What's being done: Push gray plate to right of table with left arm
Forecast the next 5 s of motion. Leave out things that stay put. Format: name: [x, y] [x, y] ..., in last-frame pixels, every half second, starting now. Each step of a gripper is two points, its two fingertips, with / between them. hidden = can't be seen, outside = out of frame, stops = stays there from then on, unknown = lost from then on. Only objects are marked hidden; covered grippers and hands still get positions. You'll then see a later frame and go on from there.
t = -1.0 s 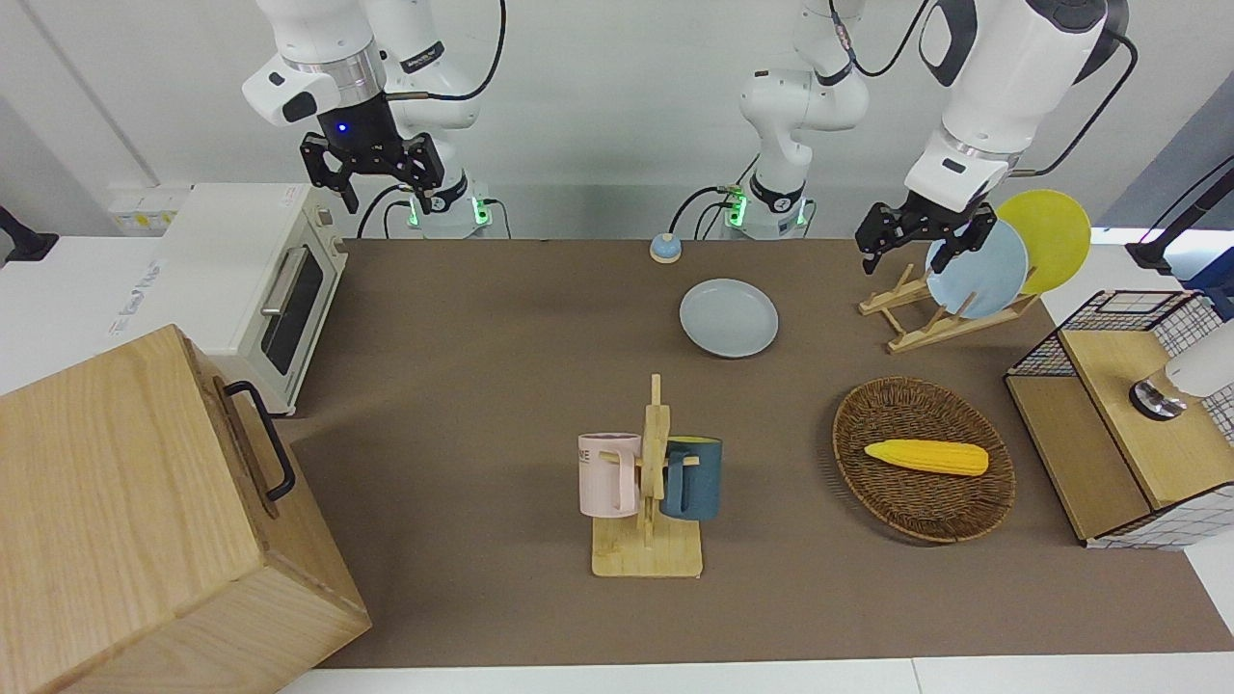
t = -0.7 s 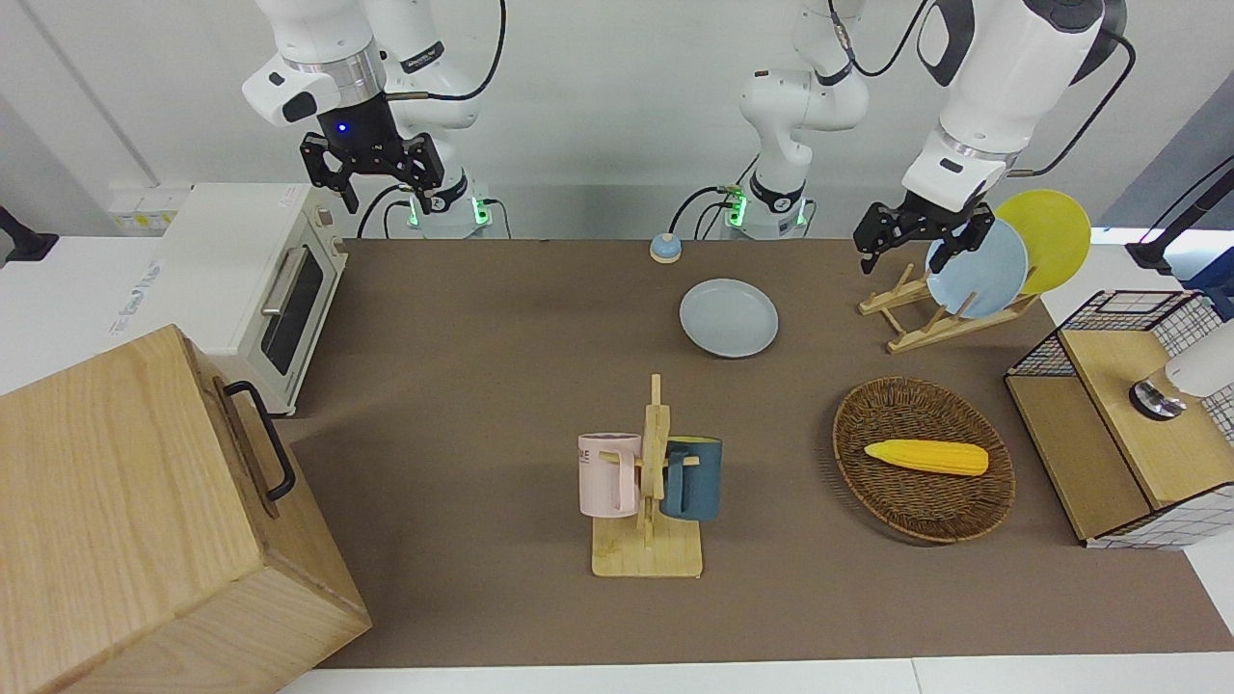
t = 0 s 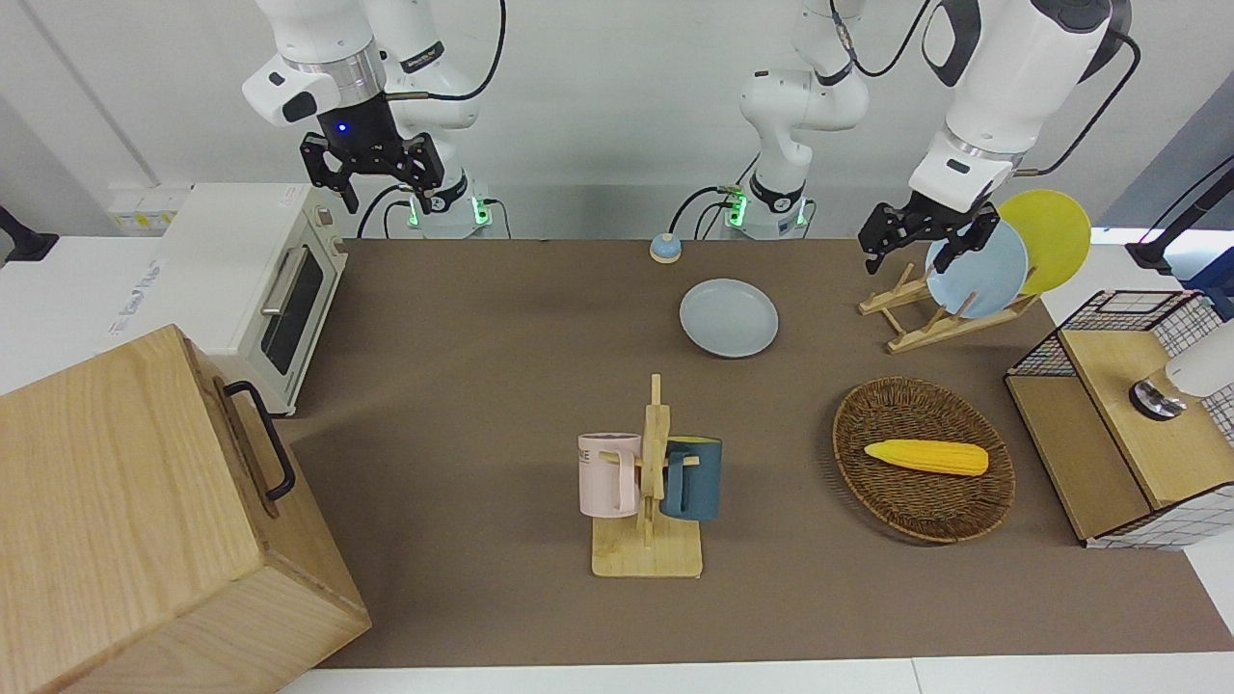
robot's left gripper: [872, 269]/[935, 268] [899, 270]/[960, 265] [907, 271]/[965, 265] [879, 291]/[929, 285] [828, 294]/[872, 287] [783, 302]/[824, 295] [768, 304]/[807, 297] [757, 301]/[789, 295] [759, 305]/[779, 302] [765, 306]/[767, 305] [746, 308]/[748, 307]

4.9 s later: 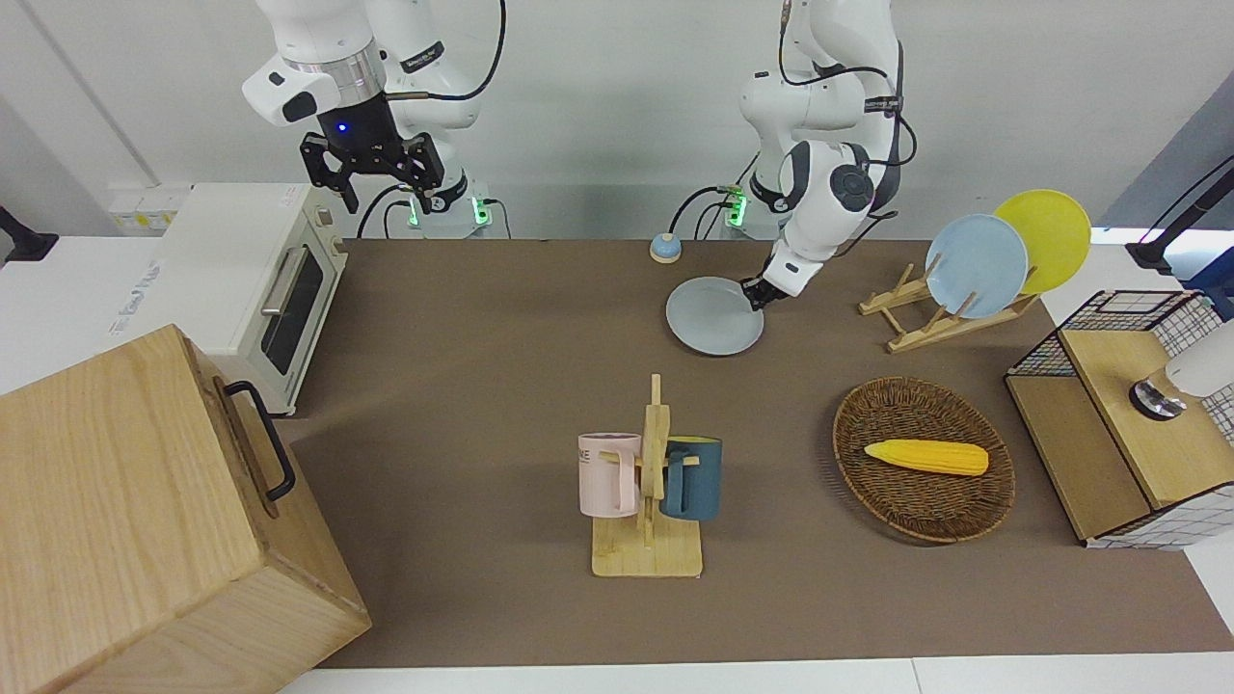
gray plate: [715, 316] [683, 316] [654, 316] [617, 316] [584, 312] [561, 311] [540, 311] stops
robot's left gripper: [755, 307]/[756, 307] [725, 309]/[726, 309] [696, 308]/[697, 307] [661, 309]/[662, 309] [628, 307]/[630, 307] [602, 303]/[603, 303] [585, 306]/[586, 306] [577, 308]/[578, 308] [572, 313]/[596, 313] [594, 319]/[636, 319] [637, 311]/[683, 311]

